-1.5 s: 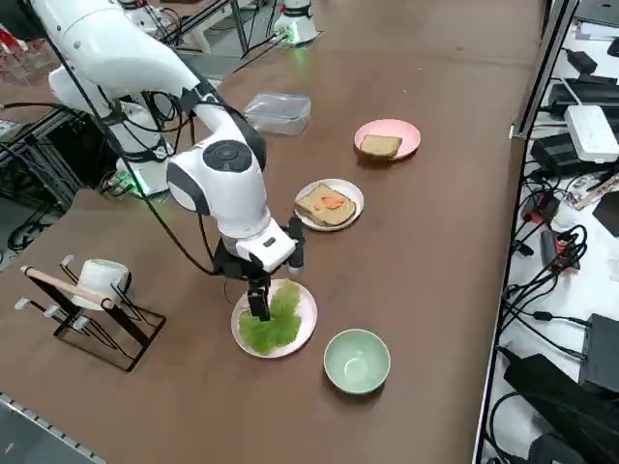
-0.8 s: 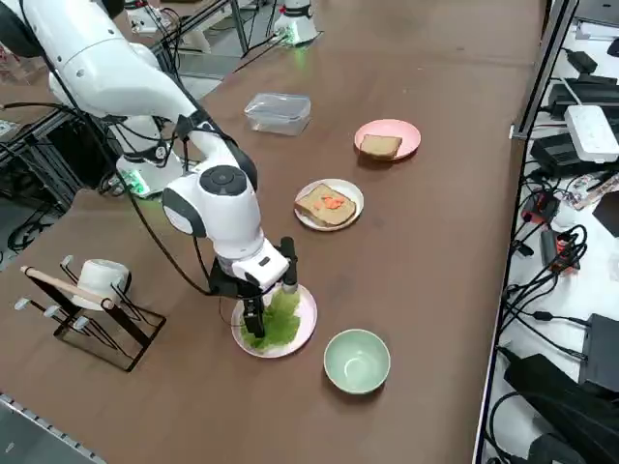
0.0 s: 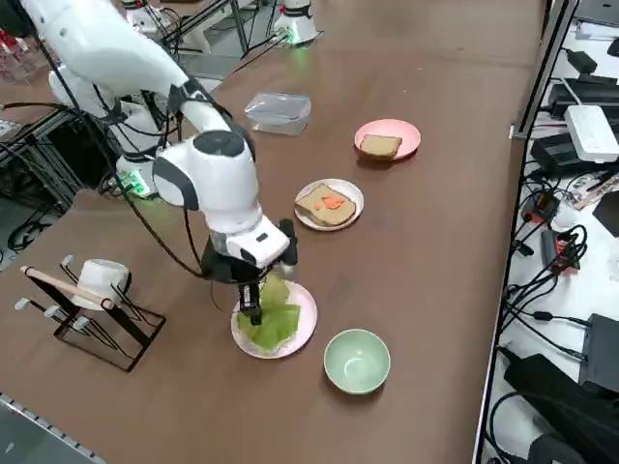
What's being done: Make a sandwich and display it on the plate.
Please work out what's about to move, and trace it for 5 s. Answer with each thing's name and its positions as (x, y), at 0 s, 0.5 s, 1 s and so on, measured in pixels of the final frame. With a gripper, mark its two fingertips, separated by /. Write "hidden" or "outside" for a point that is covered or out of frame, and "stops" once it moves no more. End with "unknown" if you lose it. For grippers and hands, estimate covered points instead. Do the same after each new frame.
green lettuce leaf: (269, 314) (302, 262) (335, 210) (346, 194) (351, 189) (348, 196) (343, 199) (337, 202) (331, 205) stops
gripper: (257, 320)/(257, 317) (278, 270)/(278, 267) (322, 213)/(321, 211) (345, 190)/(344, 189) (348, 181)/(347, 181) (346, 198)/(345, 197) (338, 205)/(337, 204) (332, 207)/(330, 206) (332, 208)/(327, 205) (341, 210)/(317, 198) (348, 198)/(321, 183)

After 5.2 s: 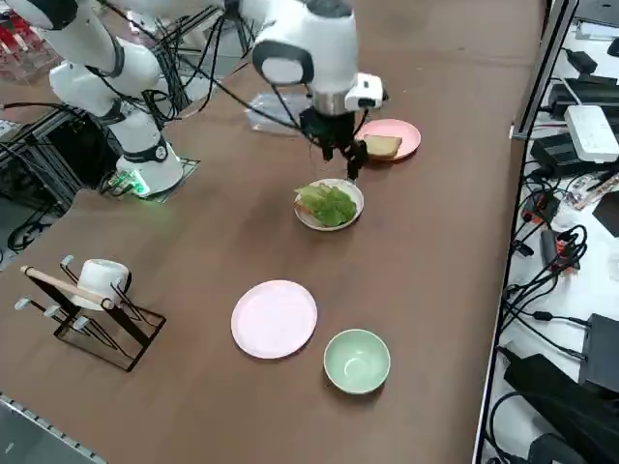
gripper: (354, 177)/(330, 158) (363, 146)/(351, 118) (369, 153)/(368, 120) (371, 168)/(367, 136) (378, 172)/(375, 142) (388, 164)/(384, 137) (387, 165)/(385, 141) (386, 165)/(384, 144) (386, 161)/(385, 151) (386, 158)/(386, 156) (391, 153)/(391, 151)

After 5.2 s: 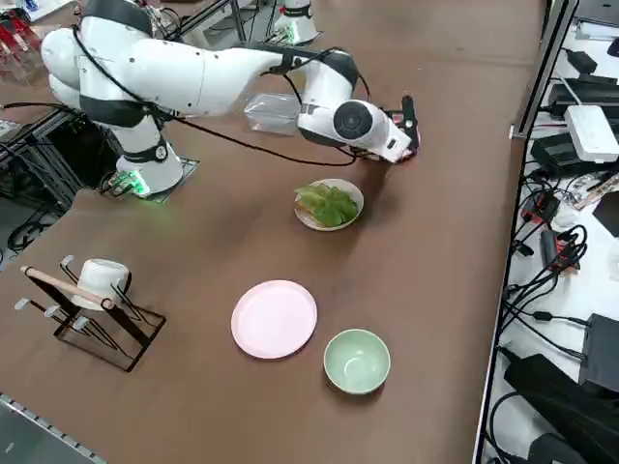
plain bread slice: hidden hidden hidden hidden hidden hidden (321, 174) (318, 182) (316, 189) (315, 193) (315, 195)
gripper: (391, 141)/(390, 139) (376, 117)/(376, 115) (363, 107)/(362, 105) (347, 119)/(346, 117) (339, 144)/(338, 142) (336, 156)/(335, 154) (336, 176)/(334, 174) (333, 179)/(331, 177) (332, 183)/(330, 181) (335, 187)/(331, 181) (348, 199)/(329, 172)

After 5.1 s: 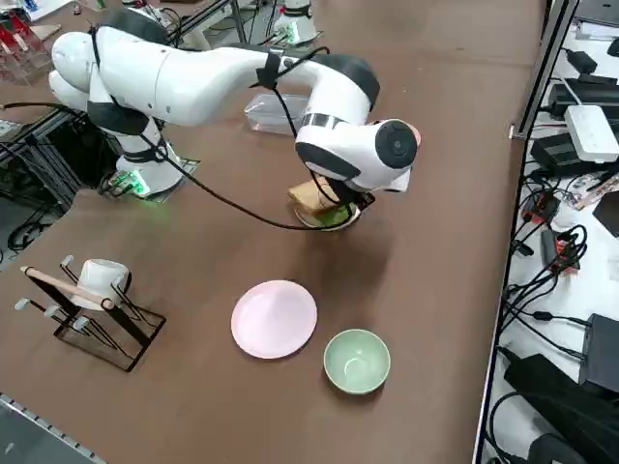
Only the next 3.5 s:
gripper: (350, 200)/(330, 171) (359, 191)/(338, 160) (370, 164)/(356, 127) (350, 159)/(347, 119) (345, 121)/(351, 87) (337, 96)/(353, 69) (317, 87)/(341, 60) (295, 83)/(321, 60)

